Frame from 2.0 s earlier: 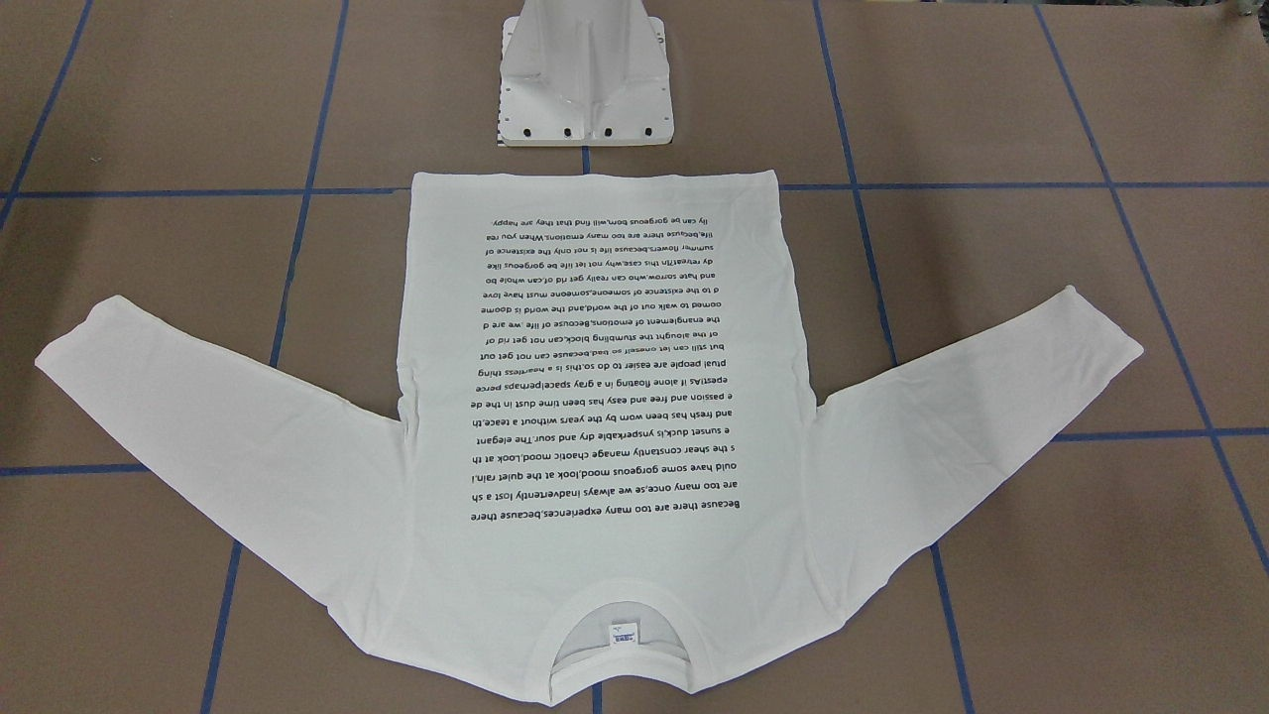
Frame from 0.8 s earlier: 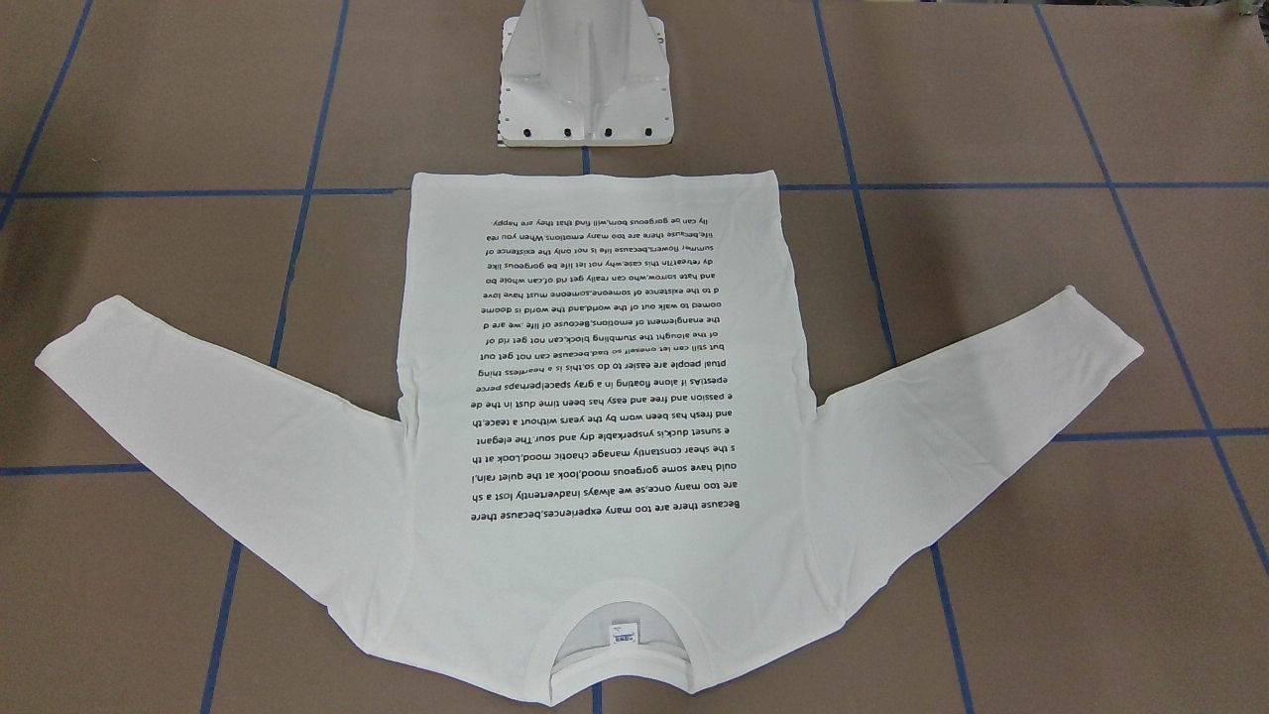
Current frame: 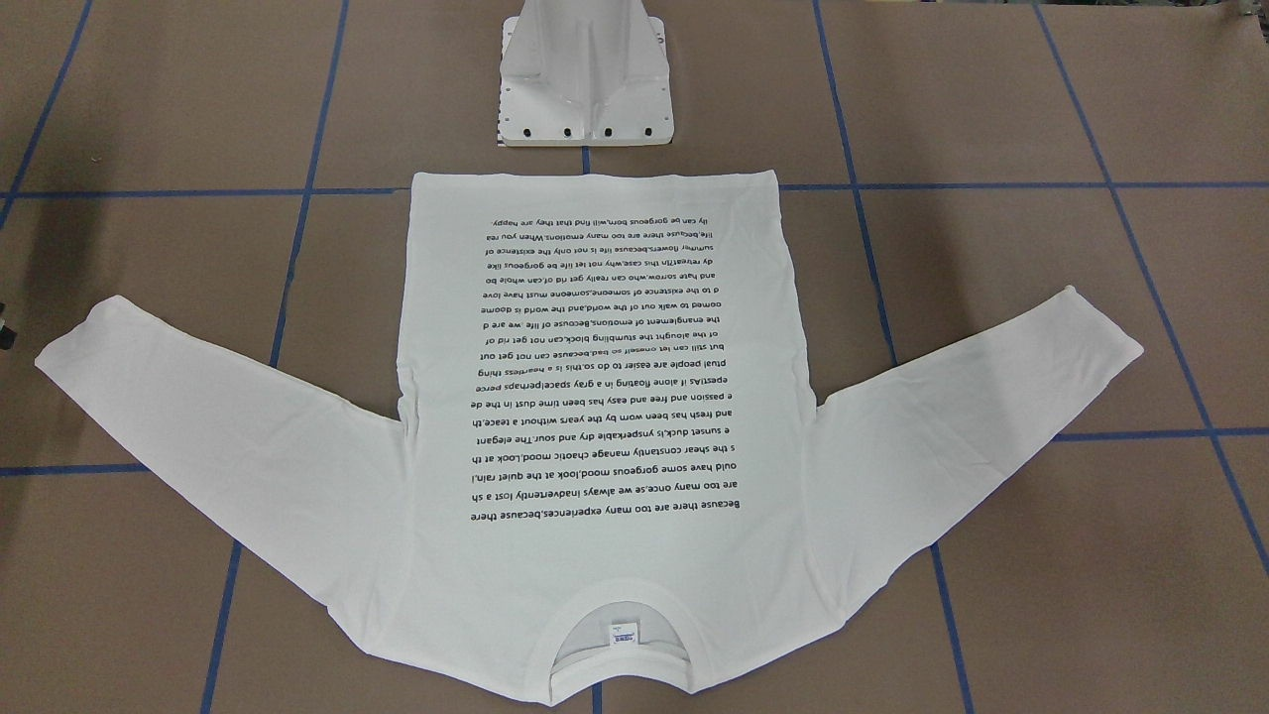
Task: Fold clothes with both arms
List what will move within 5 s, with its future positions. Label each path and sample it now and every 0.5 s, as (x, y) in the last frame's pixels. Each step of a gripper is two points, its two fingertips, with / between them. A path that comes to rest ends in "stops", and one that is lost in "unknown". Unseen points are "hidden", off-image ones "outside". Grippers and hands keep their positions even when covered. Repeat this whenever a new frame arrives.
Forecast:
white long-sleeve shirt with black text: (599, 436) (599, 436) (599, 436) (599, 436) (599, 436) (599, 436) (610, 438) (632, 440) (652, 438) (672, 436) (672, 436)
robot's right gripper: (10, 344)/outside (67, 342)/outside (92, 339)/(20, 349) (94, 340)/(28, 349) (84, 345)/(55, 350) (79, 344)/(77, 345) (130, 316)/(128, 316) (328, 325)/(327, 325) (509, 292)/(507, 293) (658, 268)/(656, 269) (731, 359)/(729, 360)

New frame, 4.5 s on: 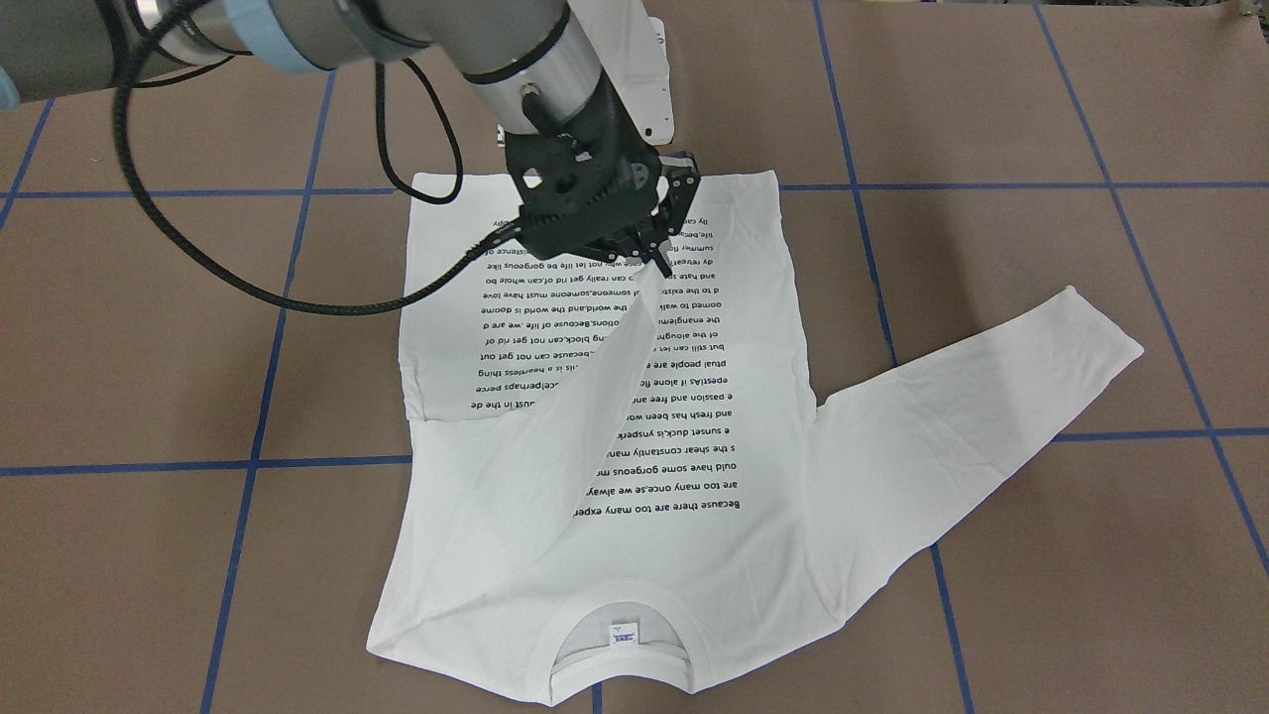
robot's left gripper: outside outside outside outside outside (1265, 340)/(1199, 337) (1193, 298)/(1132, 301) (1162, 313)/(1099, 316) (1155, 326)/(1093, 329) (1138, 325)/(1077, 327) (1135, 324)/(1074, 325)
robot's right gripper: (660, 269)/(658, 270) (731, 361)/(730, 361) (754, 387)/(753, 387) (798, 375)/(775, 384) (832, 350)/(759, 377) (742, 344)/(659, 354) (515, 352)/(427, 360) (339, 344)/(246, 358) (258, 346)/(161, 362) (232, 346)/(133, 361) (232, 340)/(133, 356)

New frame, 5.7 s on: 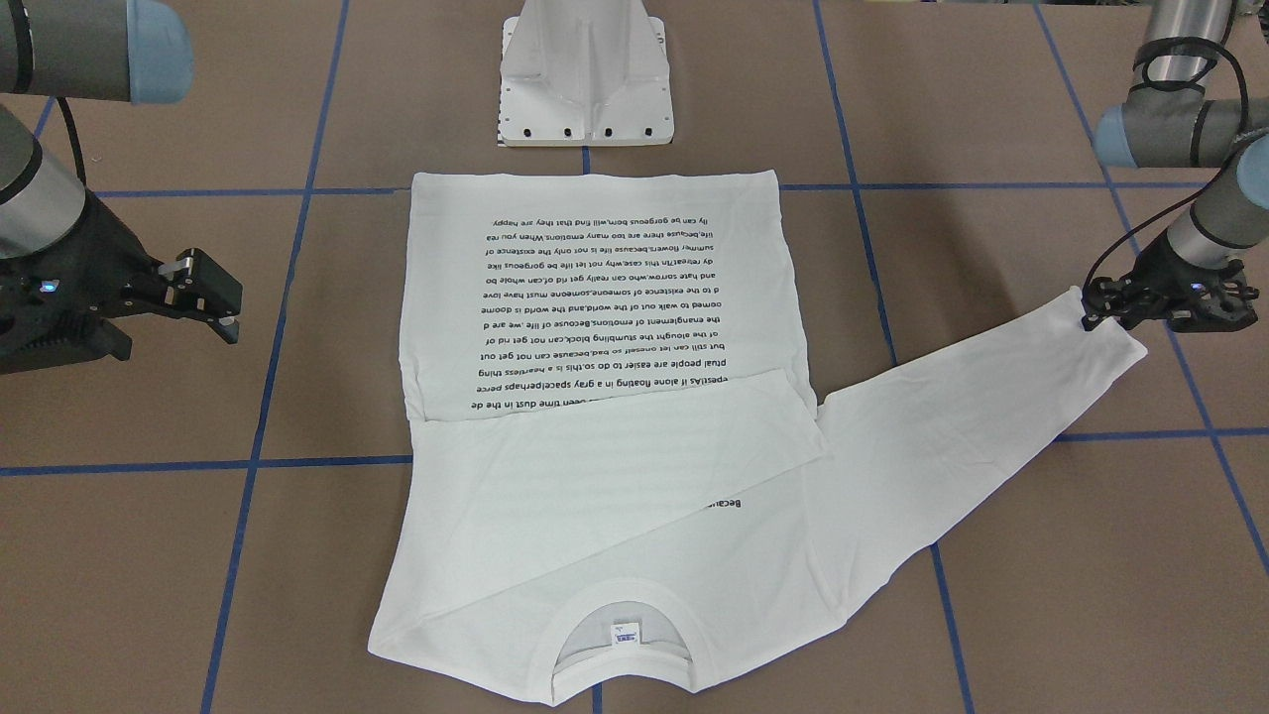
white long-sleeve shirt with black text: (674, 436) (675, 435) (672, 435) (662, 437) (648, 439) (629, 440) (611, 440) stops
robot's left gripper: (1124, 325)/(1081, 326) (1104, 326)/(1092, 326) (1085, 321)/(1084, 321) (1042, 330)/(1041, 330) (928, 360)/(926, 360) (763, 316)/(762, 316) (632, 251)/(629, 251) (569, 282)/(566, 281) (507, 341)/(505, 341) (479, 343)/(477, 343) (458, 352)/(455, 352)
robot's right gripper: (232, 336)/(133, 351) (231, 334)/(131, 350) (224, 334)/(124, 349) (190, 322)/(92, 333) (131, 299)/(34, 307) (112, 297)/(18, 302) (114, 306)/(20, 310) (115, 314)/(21, 317) (115, 319)/(21, 321) (117, 321)/(24, 324) (123, 331)/(29, 335)

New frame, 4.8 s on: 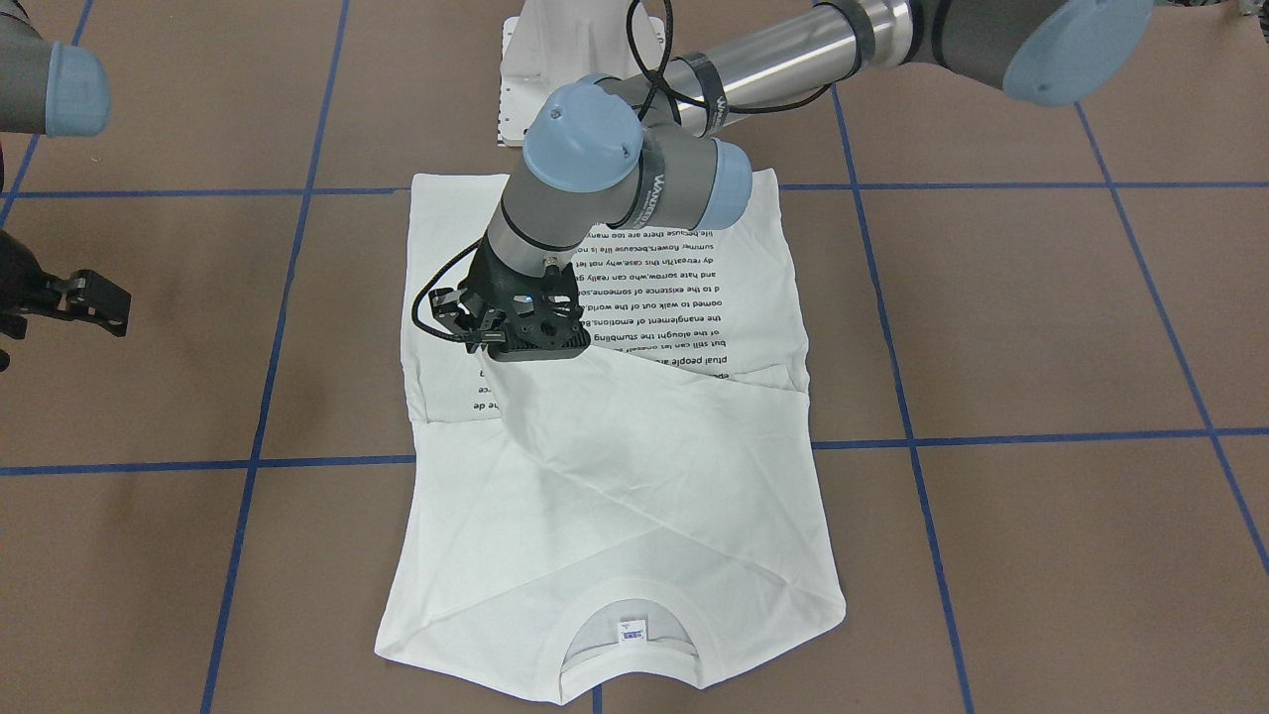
robot's left gripper: (472, 348)/(470, 348) (444, 358)/(425, 358) (473, 360)/(398, 354) (580, 337)/(504, 328) (753, 282)/(683, 270) (819, 246)/(752, 236) stops
robot's right gripper: (120, 328)/(27, 331) (129, 333)/(36, 337) (168, 336)/(77, 341) (295, 320)/(214, 322) (410, 248)/(339, 248) (465, 194)/(400, 193) (457, 193)/(394, 190) (455, 190)/(398, 188) (448, 192)/(398, 190) stops

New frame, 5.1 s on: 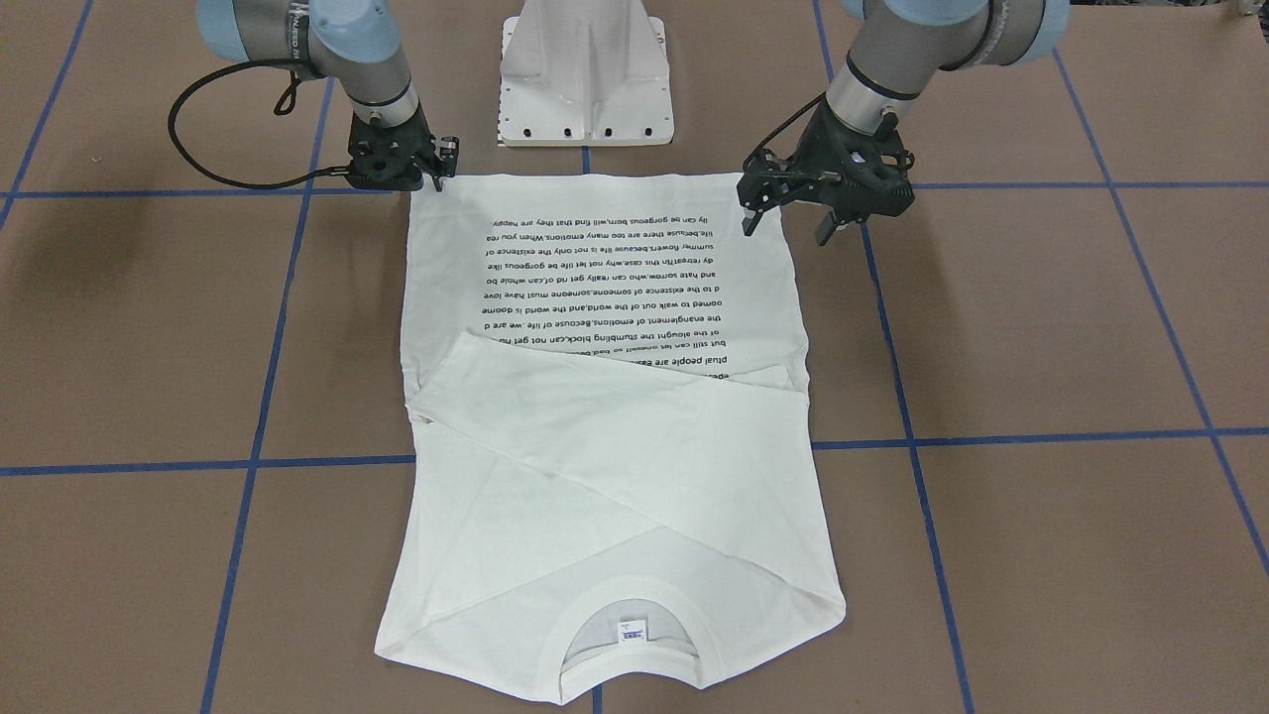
robot's left gripper: (814, 243)/(747, 233) (812, 243)/(745, 233) (813, 244)/(747, 235) (828, 226)/(769, 224) (793, 182)/(743, 186) (787, 166)/(737, 174) (791, 168)/(738, 176) (795, 176)/(743, 185) (790, 178)/(743, 187) stops
robot's right gripper: (440, 188)/(399, 187) (428, 188)/(418, 187) (433, 183)/(431, 183) stops

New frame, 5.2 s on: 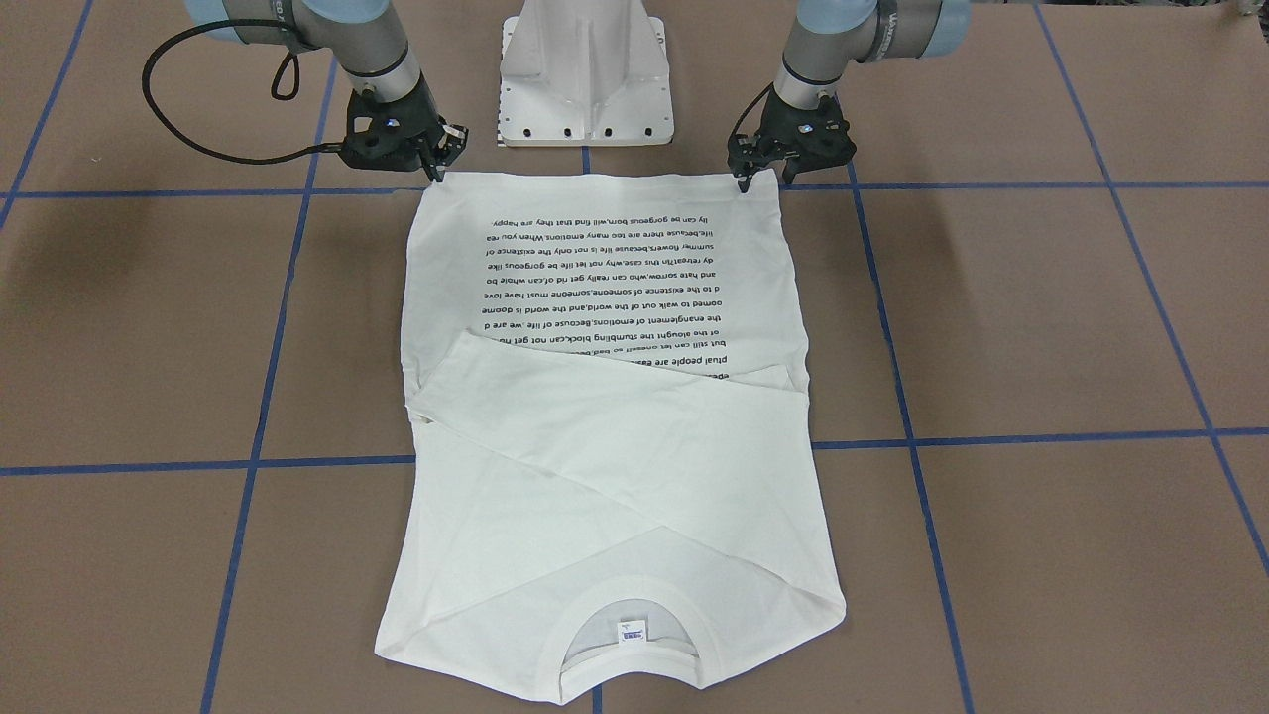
white long-sleeve shirt with black text: (609, 440) (609, 440) (608, 436) (607, 431) (605, 419) (598, 374) (591, 330) (588, 313) (592, 336) (594, 365) (596, 395)
robot's left gripper: (780, 183)/(740, 190) (752, 185)/(736, 188) (737, 186)/(735, 186) (745, 188)/(743, 188) (742, 158)/(740, 158) (707, 78)/(705, 78) (699, 26)/(697, 26) (709, 57)/(707, 57) (737, 93)/(735, 93) (768, 185)/(765, 185) (795, 290)/(793, 290)
robot's right gripper: (439, 180)/(437, 180) (437, 182)/(435, 182) (435, 184)/(433, 184) (438, 177)/(436, 177) (407, 135)/(405, 135) (396, 80)/(394, 80) (383, 46)/(381, 46) (412, 110)/(410, 110) (380, 189)/(378, 189) (351, 278)/(350, 278) (373, 366)/(371, 365)

